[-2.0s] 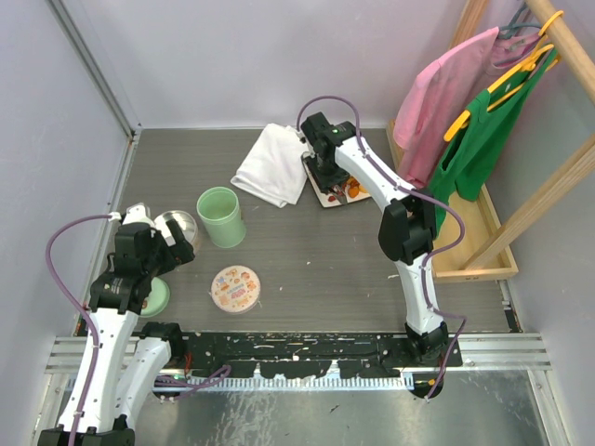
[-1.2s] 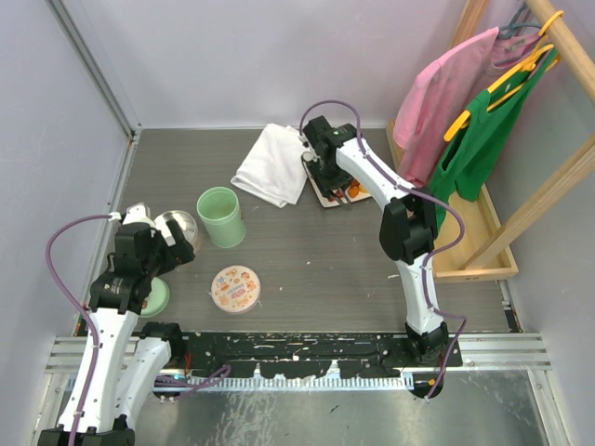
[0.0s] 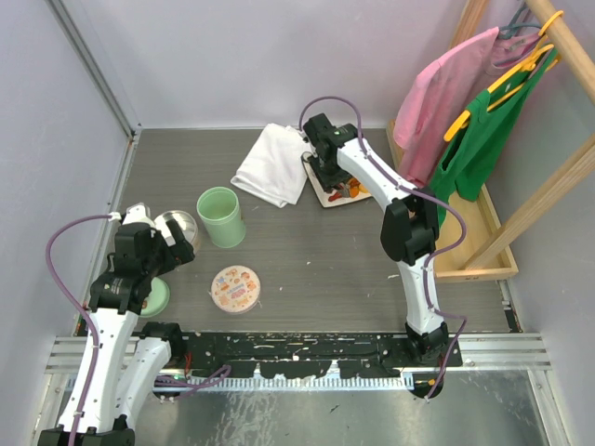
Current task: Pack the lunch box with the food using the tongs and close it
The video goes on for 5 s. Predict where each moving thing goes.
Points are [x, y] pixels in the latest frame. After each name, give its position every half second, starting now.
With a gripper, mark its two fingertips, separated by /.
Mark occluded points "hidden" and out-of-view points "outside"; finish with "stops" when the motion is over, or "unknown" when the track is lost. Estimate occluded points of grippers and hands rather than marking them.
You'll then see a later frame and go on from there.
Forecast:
metal tongs: [331, 177] [332, 170] [323, 169] [313, 167] [311, 165] [300, 165] [275, 176] [254, 199] [252, 202] [249, 201] [246, 201]
reddish-brown food piece: hidden hidden [300, 152] [296, 153] [292, 150] [276, 147] [242, 160] [224, 189] [224, 195] [223, 193] hidden
robot's right gripper: [332, 190]/[343, 184] [332, 179]/[344, 173] [320, 180]/[332, 177] [311, 180]/[322, 178] [309, 178]/[321, 176] [298, 177]/[309, 174] [274, 190]/[285, 184] [256, 215]/[266, 207] [255, 218]/[264, 210] [253, 218]/[263, 210] [246, 217]/[260, 208]

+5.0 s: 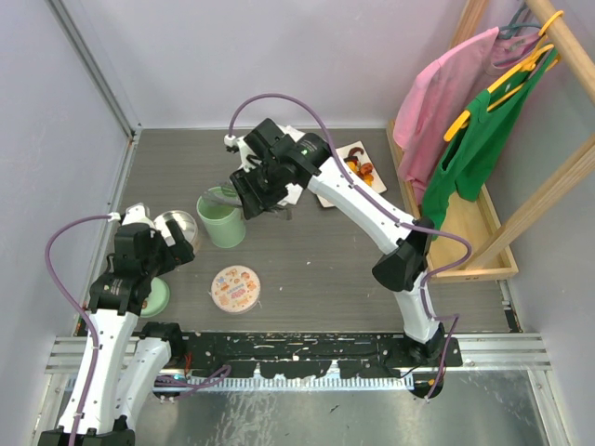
metal tongs: [246, 201] [281, 190] [333, 185] [354, 181] [359, 179] [354, 178] [353, 177] [353, 176] stops
robot's right gripper: [246, 217]/[260, 208] [290, 184]/[307, 176] [342, 194]/[359, 188] [353, 196]/[369, 190] [356, 194]/[372, 189] [355, 190]/[369, 184] stops

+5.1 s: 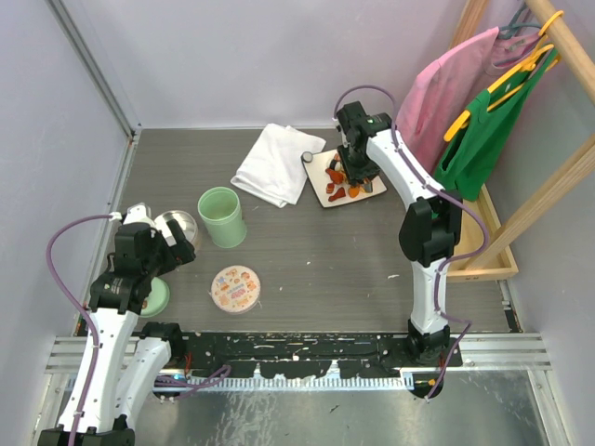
metal tongs: [355, 172] [360, 175] [358, 181] [358, 183] [358, 183] [357, 178] [353, 170] [336, 168] [299, 176] [262, 189] [256, 200]
yellow food piece: hidden [347, 170] [347, 170] hidden hidden [344, 166] [338, 156] [317, 153] [270, 164] [226, 179] [227, 193]
robot's right gripper: [355, 186]/[366, 182] [357, 189]/[368, 185] [353, 195]/[366, 192] [351, 197]/[365, 194] [352, 199]/[364, 196] [354, 192]/[366, 190] [349, 180]/[361, 178] [332, 179]/[344, 179] [299, 182]/[310, 179] [257, 210]/[267, 203] [258, 216]/[268, 209]

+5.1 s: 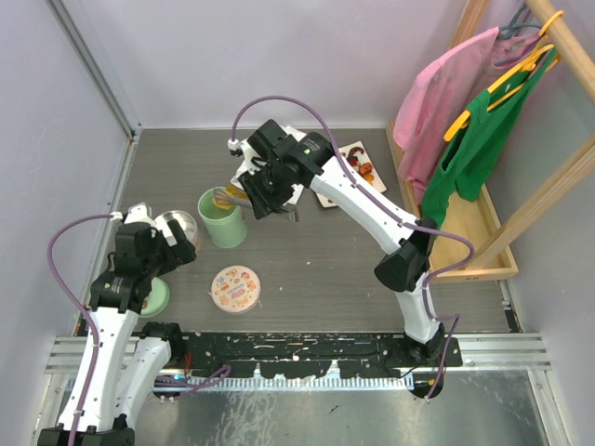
metal tongs: [254, 203] [261, 191] [274, 181] [310, 177] [345, 173] [342, 169] [339, 170] [338, 171] [339, 170] [338, 167] [331, 167]
yellow food piece: [227, 197] [226, 205] [225, 212] stops
robot's right gripper: [257, 217]/[266, 210] [251, 219]/[264, 209] [283, 188]/[299, 178] [340, 188]/[356, 183] [341, 186]/[357, 183] [335, 182]/[351, 181] [333, 182]/[348, 182] [334, 182]/[347, 182] [336, 184]/[348, 184] [335, 180]/[347, 180] [328, 178]/[340, 178]

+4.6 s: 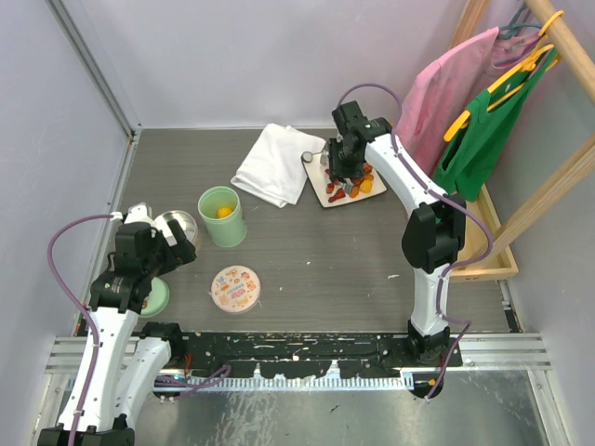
metal tongs: [337, 167] [328, 166] [309, 168] [272, 179] [258, 201] [258, 204] [257, 202] [286, 187] [318, 171] [335, 174] [349, 172]
black and white sushi roll: [327, 157] [315, 152] [288, 152] [239, 167] [222, 196] [224, 201] hidden hidden hidden hidden hidden
robot's right gripper: [333, 181]/[345, 181] [326, 177]/[338, 177] [314, 167]/[325, 168] [278, 188]/[288, 183] [263, 215]/[272, 208] [263, 218]/[272, 210] [260, 218]/[271, 209] [261, 210]/[273, 200] [310, 176]/[325, 170] [335, 188]/[351, 183] [350, 186]/[367, 182]

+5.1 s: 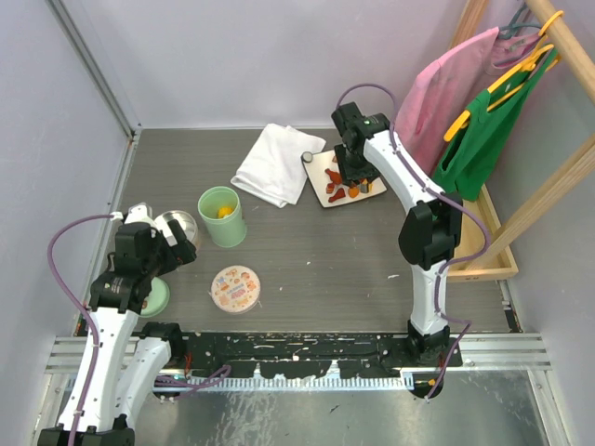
metal tongs: [353, 171] [357, 166] [356, 167] [355, 168] [354, 171] [351, 170] [339, 164] [311, 164] [286, 167] [253, 194] [253, 199]
small red and white food piece: [337, 158] [337, 158] [337, 158] [337, 158] [337, 158] [338, 157] [324, 148] [293, 149] [259, 150] [222, 185] [223, 193]
robot's right gripper: [352, 186]/[369, 182] [355, 178]/[372, 173] [356, 177]/[372, 171] [356, 181]/[370, 176] [355, 184]/[366, 180] [348, 183]/[360, 181] [334, 174]/[346, 174] [308, 177]/[319, 176] [283, 178]/[294, 175] [256, 206]/[266, 199] [258, 217]/[267, 208]

